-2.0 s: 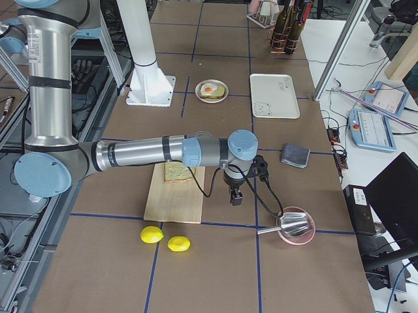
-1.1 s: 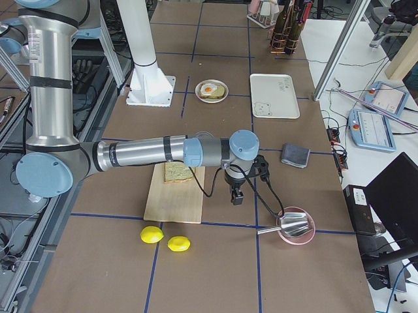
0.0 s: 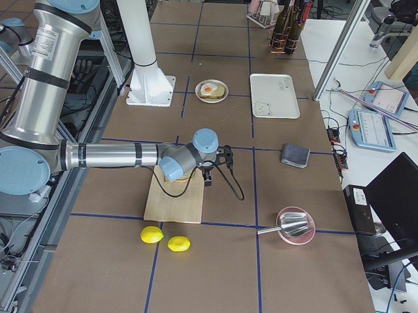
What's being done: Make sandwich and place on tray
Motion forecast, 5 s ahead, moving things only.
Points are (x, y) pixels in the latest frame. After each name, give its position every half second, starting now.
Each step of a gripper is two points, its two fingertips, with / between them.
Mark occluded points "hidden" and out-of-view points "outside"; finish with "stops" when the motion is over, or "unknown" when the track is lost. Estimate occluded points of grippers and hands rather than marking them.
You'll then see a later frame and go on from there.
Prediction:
plain bread slice: (179, 171) (179, 171) (179, 171) (179, 171) (179, 171) (179, 171) (180, 169) (184, 158) (196, 129) hidden hidden
robot's right gripper: (200, 162)/(201, 180) (188, 163)/(187, 180) (184, 169)/(182, 182) (182, 173)/(181, 185) (181, 174)/(180, 185) (180, 177)/(180, 182) (181, 175)/(181, 177) (181, 162)/(181, 164) (197, 134)/(197, 135) (216, 102)/(216, 103) (217, 89)/(217, 91)

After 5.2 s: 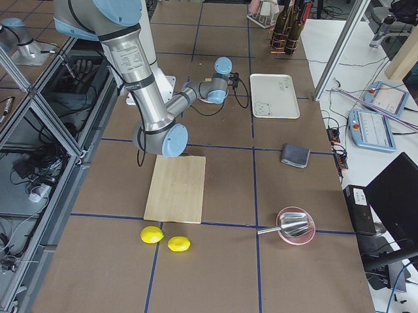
robot's left gripper: outside outside outside outside outside (233, 3)/(229, 5) (223, 29)/(221, 30) (210, 57)/(211, 59) (210, 70)/(211, 72) (209, 74)/(210, 77) (208, 77)/(208, 79)
robot's right gripper: (215, 89)/(215, 90) (213, 90)/(213, 91) (212, 90)/(212, 91) (211, 91)/(211, 92) (212, 86)/(211, 95) (219, 85)/(216, 99) (223, 98)/(219, 113) (224, 108)/(220, 124) stops

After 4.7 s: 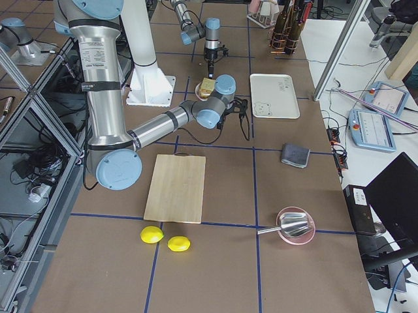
plain bread slice: (212, 87) (212, 87) (212, 87) (212, 87) (212, 87) (222, 85) (235, 83) (247, 83) (260, 86) (272, 89) (275, 90)
white round plate: (212, 91) (212, 91) (212, 91) (212, 91) (212, 91) (222, 90) (235, 88) (247, 88) (260, 91) (272, 95) (274, 95)
bread slice with fried egg: (212, 91) (212, 91) (212, 91) (212, 91) (212, 91) (223, 89) (235, 87) (248, 87) (260, 90) (273, 94) (275, 95)
robot's left gripper: (209, 76)/(209, 78) (207, 78)/(208, 79) (207, 80)/(208, 81) (208, 81)/(208, 81) (208, 81)/(208, 82) (208, 81)/(208, 81) (221, 76)/(222, 77) (244, 81)/(245, 81) (259, 85)/(259, 85) (260, 87)/(260, 87) (253, 81)/(258, 82)
robot's right gripper: (224, 111)/(220, 127) (224, 111)/(220, 127) (224, 112)/(220, 127) (224, 112)/(220, 127) (224, 112)/(220, 127) (224, 112)/(220, 127) (224, 112)/(220, 128) (230, 113)/(226, 129) (233, 115)/(229, 131) stops

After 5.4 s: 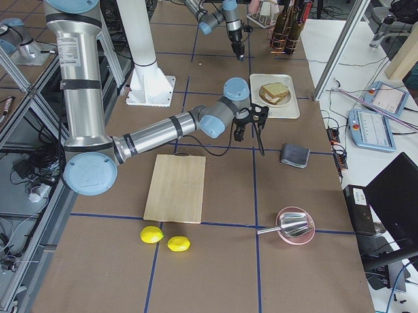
robot's left gripper: (239, 59)/(241, 60) (233, 25)/(232, 27) outside outside outside outside outside outside outside stops
robot's right gripper: (246, 121)/(241, 138) (248, 151)/(248, 171) (238, 174)/(242, 196) (224, 181)/(225, 204) (226, 180)/(228, 203) (228, 179)/(232, 201) (228, 180)/(231, 202) (230, 180)/(232, 201) (230, 181)/(232, 202) (229, 179)/(230, 201) (230, 183)/(232, 204)

